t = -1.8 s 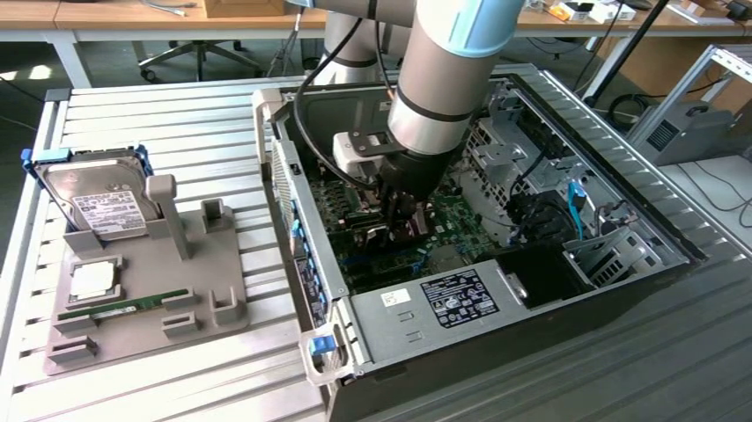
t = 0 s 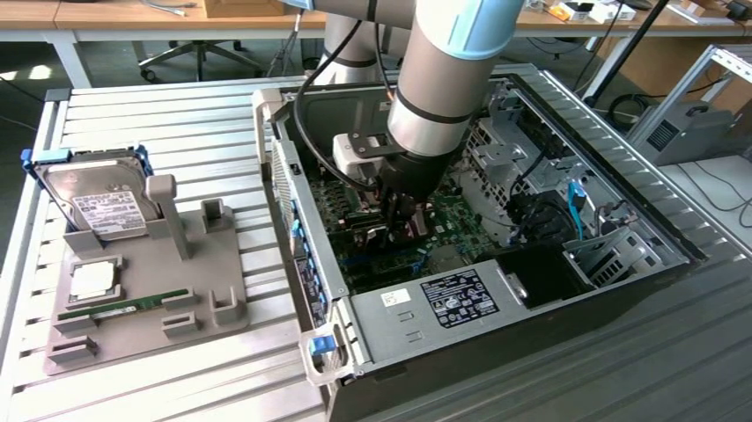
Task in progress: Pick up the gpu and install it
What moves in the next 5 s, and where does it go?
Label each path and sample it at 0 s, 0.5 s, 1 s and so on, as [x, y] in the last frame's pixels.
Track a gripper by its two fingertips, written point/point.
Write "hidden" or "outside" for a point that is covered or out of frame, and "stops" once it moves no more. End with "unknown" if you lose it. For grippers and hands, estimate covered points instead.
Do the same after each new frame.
gripper: [384, 229]/[388, 240] [384, 229]/[388, 240] [384, 229]/[388, 240] [383, 229]/[388, 240] [383, 229]/[388, 240] [383, 229]/[388, 240] [383, 227]/[389, 242] [381, 221]/[391, 247] [381, 218]/[392, 245] [383, 212]/[394, 239] [383, 212]/[394, 239]

